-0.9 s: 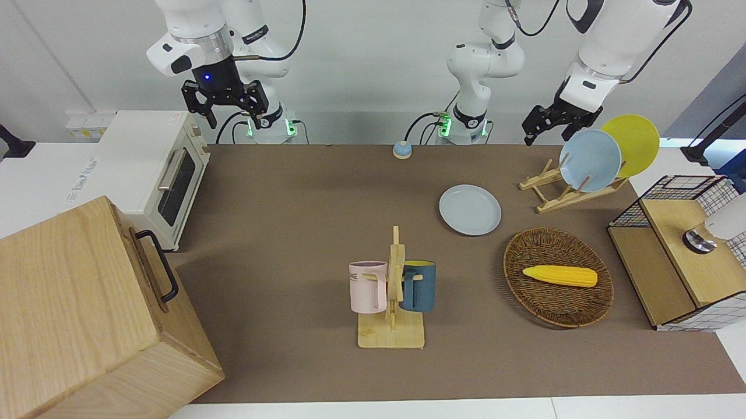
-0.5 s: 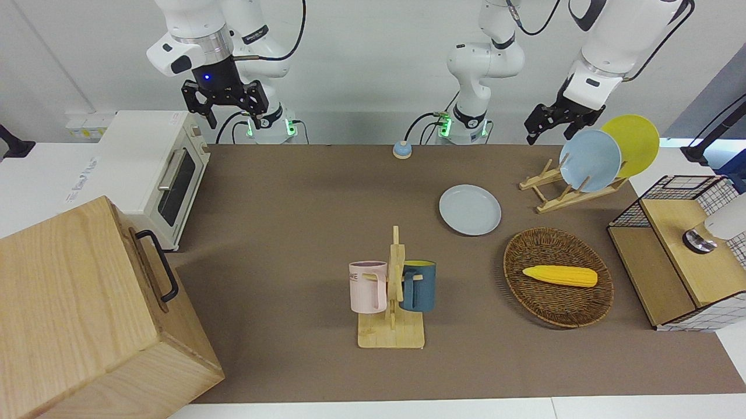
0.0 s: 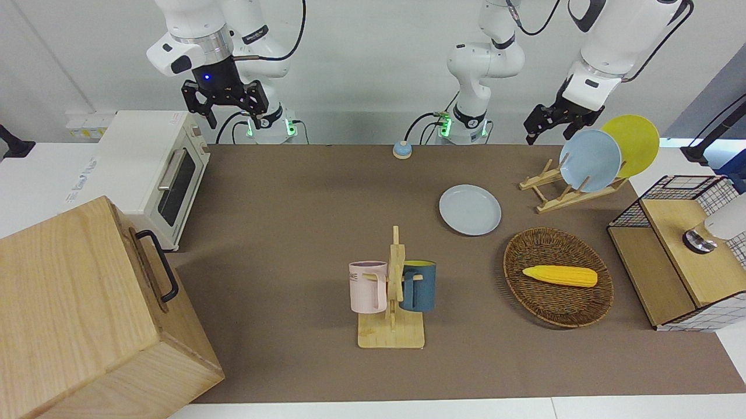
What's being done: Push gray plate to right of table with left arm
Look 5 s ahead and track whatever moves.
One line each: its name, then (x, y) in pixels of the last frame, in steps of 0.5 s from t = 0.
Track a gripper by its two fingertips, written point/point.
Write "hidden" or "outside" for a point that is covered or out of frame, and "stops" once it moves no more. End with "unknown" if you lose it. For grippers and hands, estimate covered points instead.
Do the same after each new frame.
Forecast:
gray plate: (470, 210) (470, 210) (470, 210) (470, 210) (470, 210) (470, 210) (470, 210) (469, 210) (468, 211) (463, 212) (443, 212)
robot's left gripper: (531, 142)/(565, 136) (526, 149)/(560, 143) (524, 170)/(555, 164) (513, 185)/(541, 178) (502, 193)/(528, 187) (493, 201)/(516, 194) (484, 205)/(504, 199) (490, 205)/(493, 205) (491, 205)/(492, 205) (486, 205)/(486, 205) (468, 206)/(469, 206)

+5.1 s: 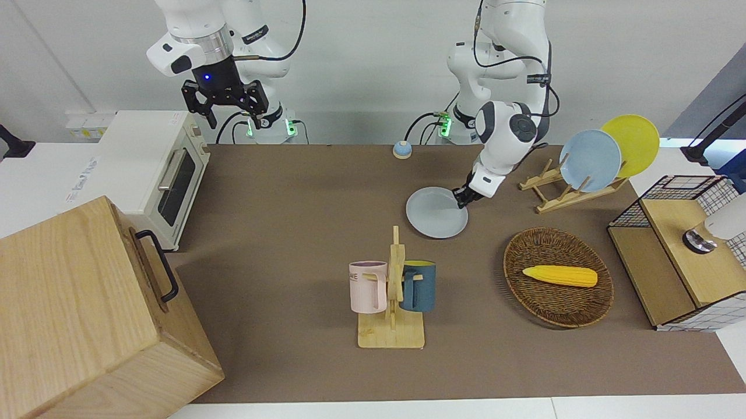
gray plate: (437, 212) (419, 211) (379, 209) (361, 210) (351, 210) (340, 213) stops
robot's left gripper: (462, 206)/(463, 206) (432, 204)/(432, 204) (403, 201)/(404, 201) (381, 201)/(382, 201) (368, 202)/(369, 201) (361, 205)/(371, 201) (359, 206)/(381, 197) (393, 198)/(416, 189) (450, 193)/(475, 186) (489, 186)/(518, 182) (518, 173)/(550, 168)

